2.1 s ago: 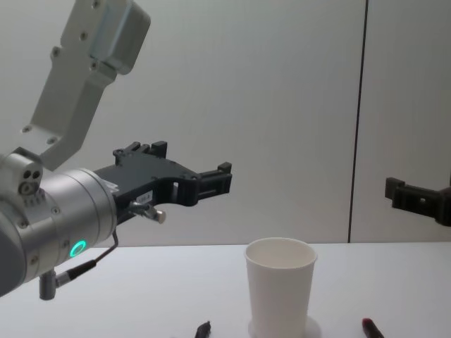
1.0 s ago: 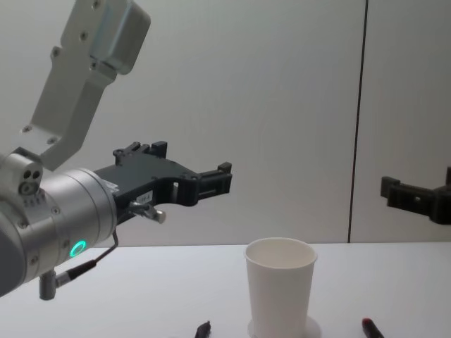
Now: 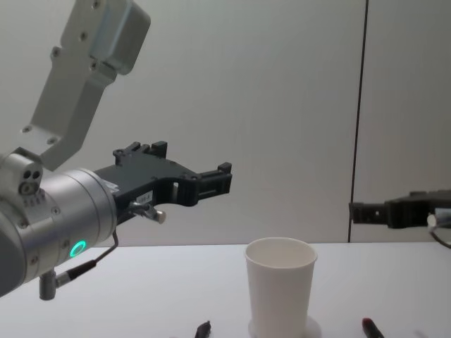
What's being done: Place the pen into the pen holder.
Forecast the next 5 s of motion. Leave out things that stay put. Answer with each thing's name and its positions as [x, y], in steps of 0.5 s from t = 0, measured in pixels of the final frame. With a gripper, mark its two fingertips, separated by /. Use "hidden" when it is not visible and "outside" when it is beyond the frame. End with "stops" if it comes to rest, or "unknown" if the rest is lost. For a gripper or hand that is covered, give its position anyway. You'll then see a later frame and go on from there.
right gripper: [353, 212]/[413, 199] [354, 240]/[400, 228] [354, 267]/[393, 255] [350, 285]/[386, 272] [345, 297]/[379, 284] [341, 310]/[373, 295] [339, 318]/[370, 304] [341, 325]/[370, 312] [351, 330]/[372, 322] [361, 336]/[374, 331] [363, 330]/[373, 326]

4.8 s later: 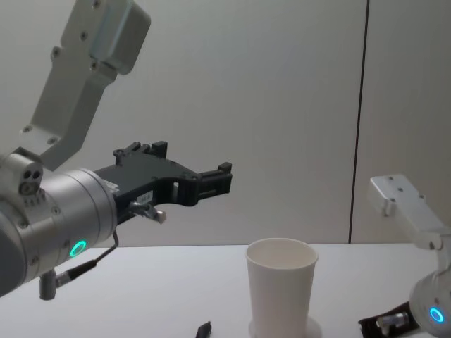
black marker with red ends: [373, 330] [378, 319] [377, 283] [360, 235] [334, 191] [314, 173] [300, 170] [294, 178] [290, 185] [290, 195] [289, 204]
right gripper: [365, 337]/[375, 335] [359, 311]/[370, 306] [348, 258]/[360, 253] [331, 203]/[344, 198] [309, 157]/[323, 152] [292, 138]/[307, 133] [281, 134]/[296, 130] [276, 142]/[291, 137] [273, 147]/[289, 143] [273, 157]/[289, 153] [272, 165]/[288, 161]

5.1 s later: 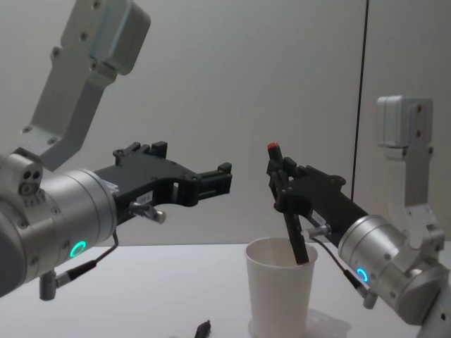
black marker with red ends: [288, 206] [266, 264] [275, 272] [277, 270] [272, 274] stops
left gripper: [161, 146]/[225, 168] [161, 146]/[225, 168] [161, 146]/[225, 168] [161, 146]/[225, 168] [161, 146]/[225, 168] [161, 146]/[225, 168] [161, 146]/[225, 168] [161, 146]/[225, 168] [161, 151]/[225, 173] [156, 171]/[220, 191] [150, 204]/[215, 220]
right gripper: [272, 167]/[288, 163] [261, 173]/[291, 168] [258, 170]/[305, 162] [269, 163]/[322, 154] [291, 157]/[342, 148] [322, 163]/[372, 150] [353, 180]/[402, 163] [372, 197]/[419, 178] [377, 203]/[425, 184] stops

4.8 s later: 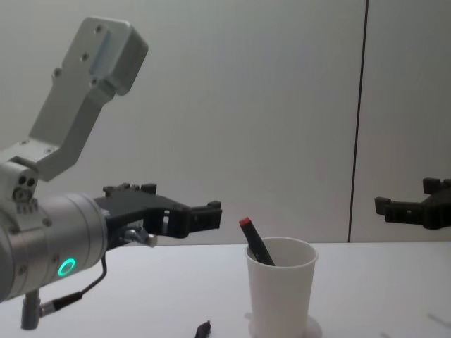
black and clear ballpoint pen: [202, 332] [202, 332] [202, 332] hidden hidden hidden [202, 332] [202, 332] [206, 332] [217, 333] [228, 334]
left gripper: [151, 189]/[215, 206] [149, 226]/[214, 241] [158, 259]/[221, 276] [163, 288]/[225, 309] [164, 310]/[225, 326] [166, 327]/[226, 334] [169, 337]/[228, 337] [172, 337]/[229, 337] [177, 337]/[225, 337] [183, 337]/[211, 337] [189, 337]/[197, 337]

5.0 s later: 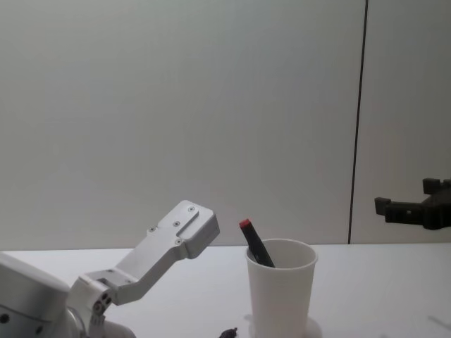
black and clear ballpoint pen: [228, 334] [206, 319] [186, 298] [181, 266] [207, 235] [244, 213] [282, 198] [309, 208] [323, 215] [328, 218] [330, 219]
left gripper: [189, 337]/[197, 337] [178, 326]/[188, 330] [166, 307]/[178, 314] [161, 275]/[174, 283] [184, 245]/[197, 253] [218, 224]/[230, 233] [252, 210]/[265, 221] [276, 218]/[289, 230] [290, 225]/[302, 237] [295, 228]/[307, 240] [297, 229]/[309, 241]

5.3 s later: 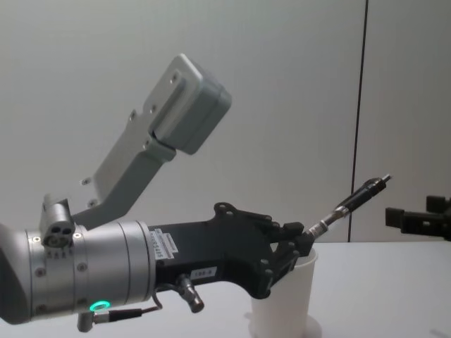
black and clear ballpoint pen: [330, 219] [330, 219] [330, 219] [330, 219] [330, 219] [330, 219] [330, 219] [330, 219] [334, 222] [348, 239] [352, 229]
left gripper: [297, 229]/[309, 241] [297, 229]/[309, 241] [297, 229]/[309, 241] [297, 229]/[309, 241] [297, 229]/[309, 241] [297, 229]/[309, 241] [297, 229]/[309, 241] [297, 229]/[309, 241] [297, 228]/[311, 243] [293, 221]/[321, 253] [284, 212]/[332, 266]
right gripper: [390, 217]/[431, 204] [397, 236]/[429, 230] [404, 235]/[433, 235] [393, 212]/[418, 227] [377, 190]/[398, 218] [351, 184]/[374, 216] [340, 184]/[362, 213] [344, 187]/[354, 203] [349, 187]/[355, 197] [350, 185]/[357, 193] [353, 178]/[359, 185]

